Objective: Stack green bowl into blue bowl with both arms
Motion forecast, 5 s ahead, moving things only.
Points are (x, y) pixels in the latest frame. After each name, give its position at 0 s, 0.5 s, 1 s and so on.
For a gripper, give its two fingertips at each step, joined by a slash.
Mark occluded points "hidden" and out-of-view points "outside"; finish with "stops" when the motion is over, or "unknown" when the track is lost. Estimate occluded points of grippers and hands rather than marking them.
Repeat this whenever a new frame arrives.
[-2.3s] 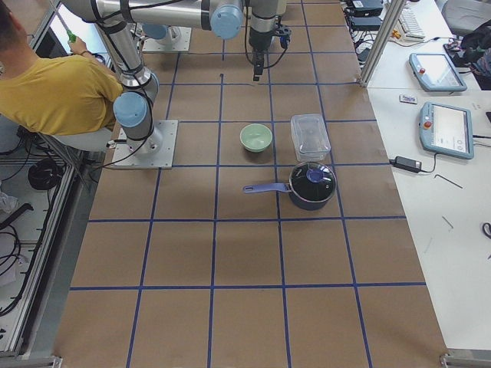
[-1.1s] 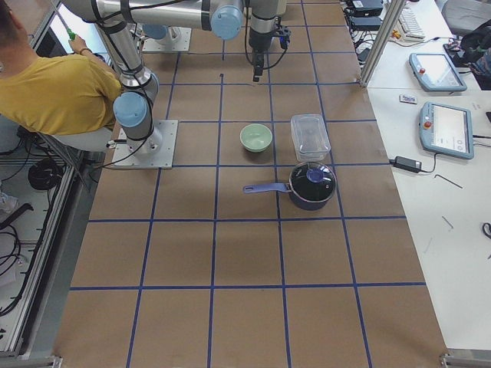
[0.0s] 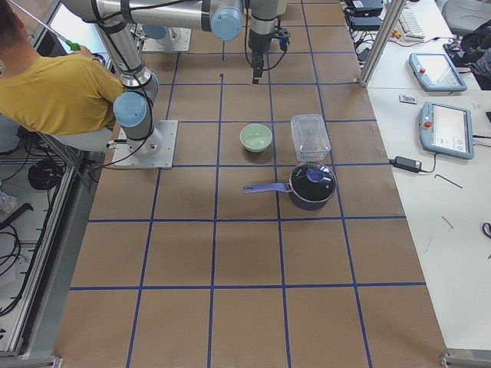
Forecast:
left gripper: (255, 84)/(256, 80) (255, 84)/(256, 79) (255, 84)/(256, 79) (255, 84)/(256, 79) (256, 84)/(257, 80) (254, 88)/(255, 83) (252, 94)/(254, 89) (251, 100)/(253, 95) (252, 110)/(254, 105) (258, 126)/(258, 121) (257, 127)/(258, 122)

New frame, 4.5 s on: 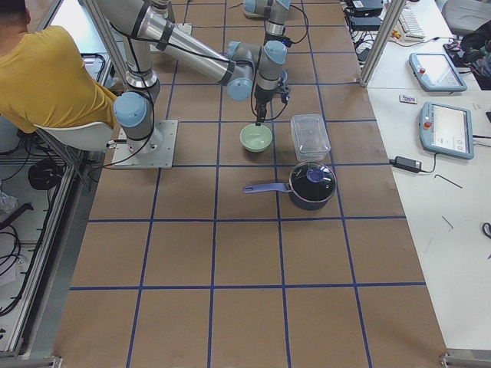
green bowl: (255, 138) (255, 138) (255, 137) (255, 137) (261, 109) (268, 78) (270, 75) stops
left gripper: (258, 127)/(259, 121) (257, 127)/(258, 122) (257, 127)/(258, 123) (256, 128)/(257, 123) (263, 101)/(264, 97) (271, 71)/(272, 67) (272, 67)/(273, 63) (273, 66)/(273, 62) (274, 66)/(273, 61) (275, 74)/(275, 69) (277, 82)/(277, 76)

